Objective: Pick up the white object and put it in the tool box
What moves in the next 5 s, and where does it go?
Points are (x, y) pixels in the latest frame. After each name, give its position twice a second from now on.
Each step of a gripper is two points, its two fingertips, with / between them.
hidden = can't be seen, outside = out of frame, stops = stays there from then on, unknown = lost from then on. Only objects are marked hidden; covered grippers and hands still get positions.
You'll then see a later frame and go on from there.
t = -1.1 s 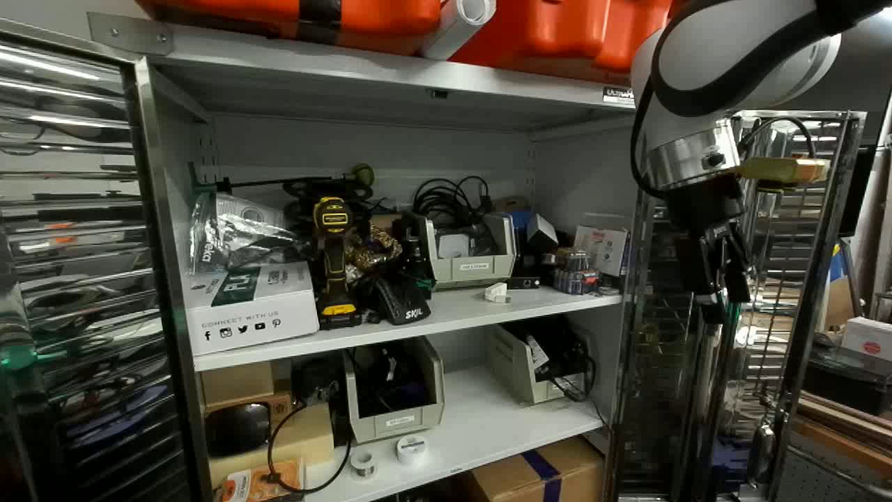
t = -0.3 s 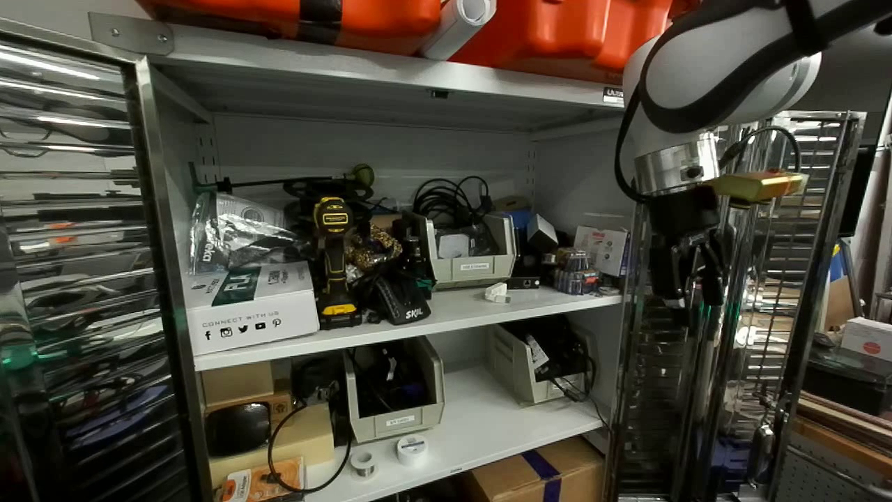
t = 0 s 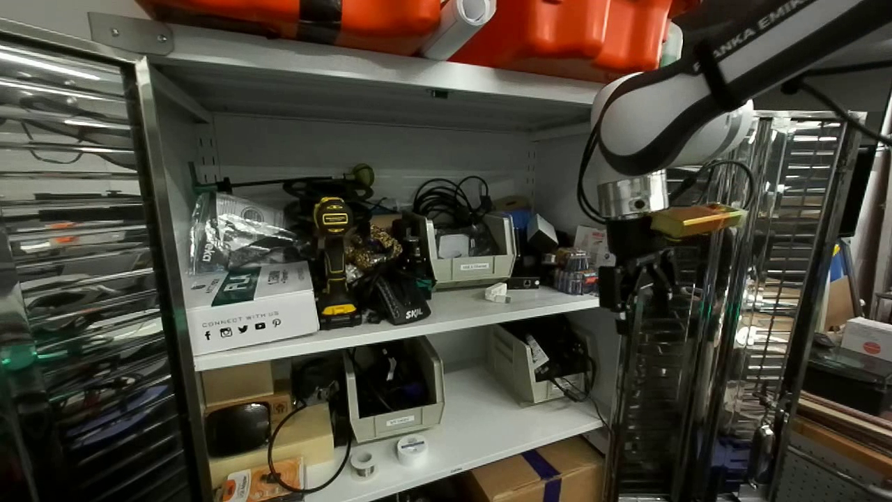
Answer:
gripper: (660, 317)/(625, 334) (598, 300)/(559, 310) (559, 284)/(520, 289) (558, 288)/(519, 294) (558, 289)/(519, 295) (540, 285)/(501, 288) (516, 297)/(478, 298) (504, 293)/(468, 295) (519, 294)/(483, 300) (518, 294)/(489, 301) (504, 296)/(494, 298)

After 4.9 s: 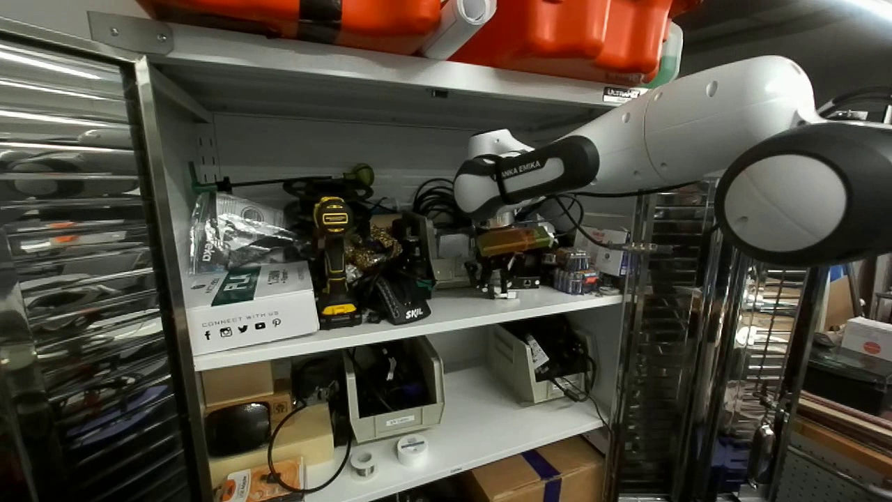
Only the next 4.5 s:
small white object: (502, 291) (504, 294) (506, 297) (504, 302) (495, 285) (492, 264) hidden hidden hidden hidden
gripper: (505, 296)/(493, 299) (502, 297)/(493, 299) (500, 290)/(490, 292) (507, 310)/(498, 313) (491, 295)/(482, 298) (495, 254)/(486, 257) (485, 226)/(476, 227) (468, 228)/(456, 230) (480, 206)/(447, 211) (477, 224)/(440, 231)

